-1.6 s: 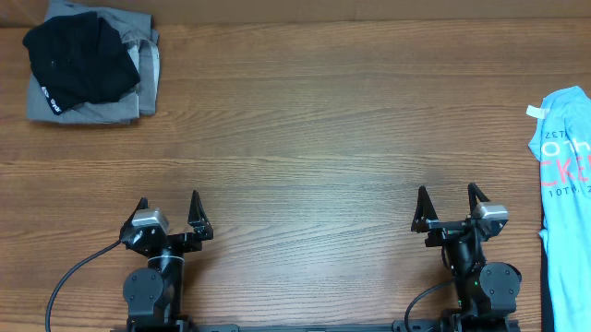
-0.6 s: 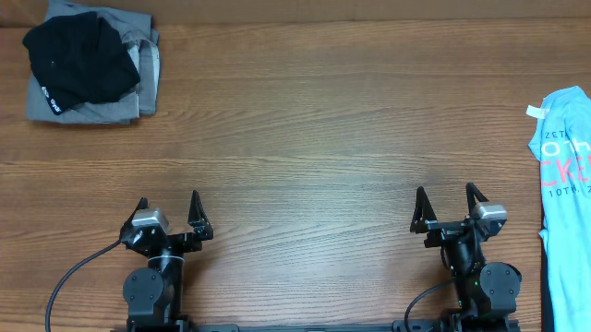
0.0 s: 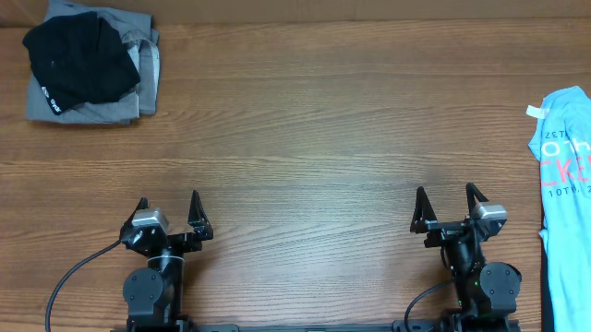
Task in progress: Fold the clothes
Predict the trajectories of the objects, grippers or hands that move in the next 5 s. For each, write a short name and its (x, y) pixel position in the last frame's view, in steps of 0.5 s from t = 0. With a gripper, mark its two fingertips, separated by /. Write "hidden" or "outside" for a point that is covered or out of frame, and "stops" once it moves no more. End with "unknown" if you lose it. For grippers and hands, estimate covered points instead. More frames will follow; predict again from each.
robot's right gripper: (419, 189)/(466, 185) (419, 189)/(466, 185) (419, 189)/(466, 185) (421, 185)/(469, 178) (402, 214)/(423, 185) (425, 184)/(463, 161) (495, 94)/(545, 121) (509, 115)/(552, 138) (519, 128)/(555, 151) (506, 120)/(540, 139) (505, 125)/(542, 144)

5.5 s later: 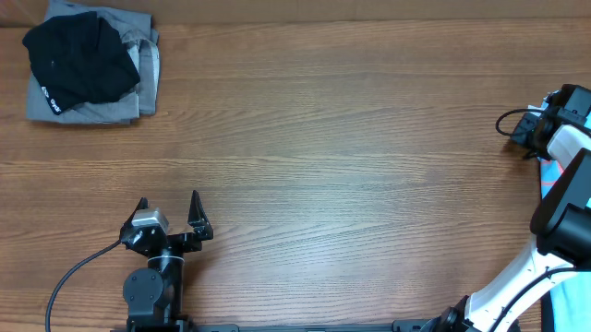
light blue printed T-shirt: (569, 207) (567, 207) (549, 204) (518, 203) (515, 194) (444, 179) (376, 171) (361, 170) stops
black T-shirt with white tag: (571, 226) (568, 223) (546, 206) (506, 179) (501, 171) (499, 164) stops
robot's right gripper: (523, 134)/(537, 141) (531, 139)/(532, 140) (481, 92)/(481, 92) (448, 71)/(448, 71) (462, 39)/(462, 39) (334, 37)/(334, 37) (261, 76)/(270, 74) (417, 60)/(445, 70) (449, 114)/(451, 115) (439, 138)/(439, 138) (441, 140)/(441, 140)

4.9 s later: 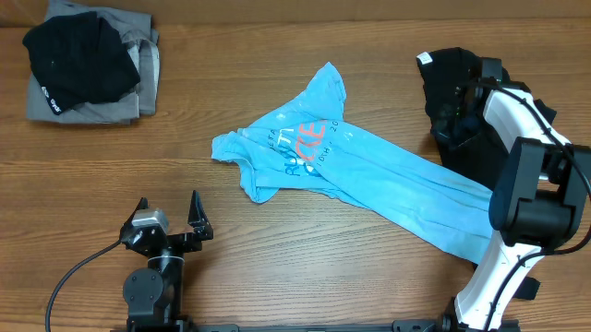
light blue printed T-shirt: (361, 170) (365, 170) (368, 170) (368, 170) (368, 170) (368, 170) (368, 166) (365, 158) stops
black T-shirt with white tag: (499, 161) (517, 165) (541, 174) (547, 177) (547, 177) (547, 177) (549, 173) (558, 154) (573, 140) stops
robot's right gripper: (439, 140)/(440, 140) (468, 142)/(468, 142) (568, 157)/(568, 157) outside (540, 159)/(577, 193) (516, 183)/(548, 216) (535, 180)/(542, 188) (568, 163)/(569, 164) outside outside (508, 79)/(540, 112)

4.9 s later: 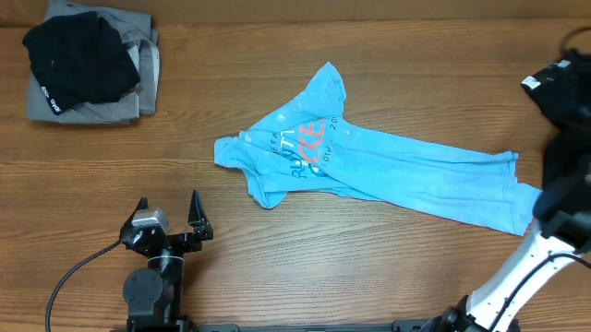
robot's left gripper: (146, 201)/(193, 193) (146, 201)/(193, 193) (146, 201)/(193, 193) (146, 201)/(193, 193) (139, 202)/(187, 192) (141, 194)/(191, 189) (159, 173)/(213, 185) (230, 115)/(261, 143) (252, 139)/(289, 148) (220, 158)/(262, 146) (232, 186)/(271, 172)
robot's right gripper: (530, 80)/(561, 115) (487, 68)/(528, 97) (477, 67)/(528, 90) (484, 71)/(536, 94) stops

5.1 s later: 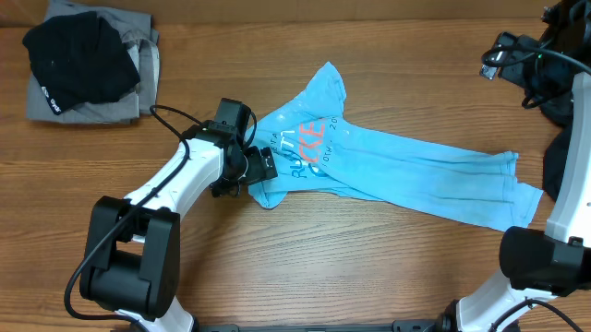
light blue printed T-shirt: (367, 160) (367, 160) (367, 160) (366, 160) (363, 159) (359, 158) (345, 158) (315, 163) (285, 167) (272, 169) (271, 169)
robot's left gripper: (233, 186)/(270, 172) (232, 183)/(260, 173) (231, 177)/(258, 168) (233, 180)/(256, 173) (243, 168)/(243, 168) (231, 139)/(232, 139) (180, 118)/(180, 118) (174, 120)/(174, 120) (158, 86)/(159, 85) (166, 97)/(176, 93) (139, 127)/(185, 110)

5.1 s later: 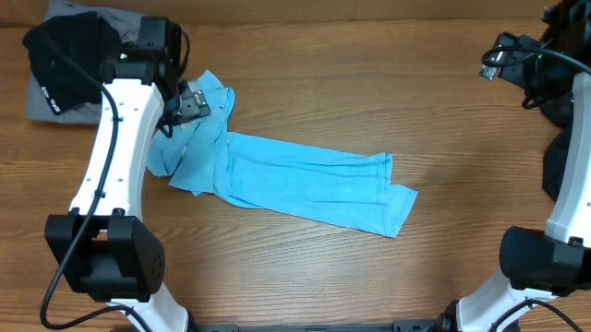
robot's left gripper: (152, 131)/(197, 115) (186, 164)/(224, 158) (170, 175)/(202, 171) (159, 180)/(191, 173) (166, 179)/(197, 168) (175, 175)/(204, 167) (190, 173)/(225, 168) (172, 174)/(206, 168) (180, 170)/(213, 167) (190, 172)/(222, 171) (193, 170)/(226, 172)

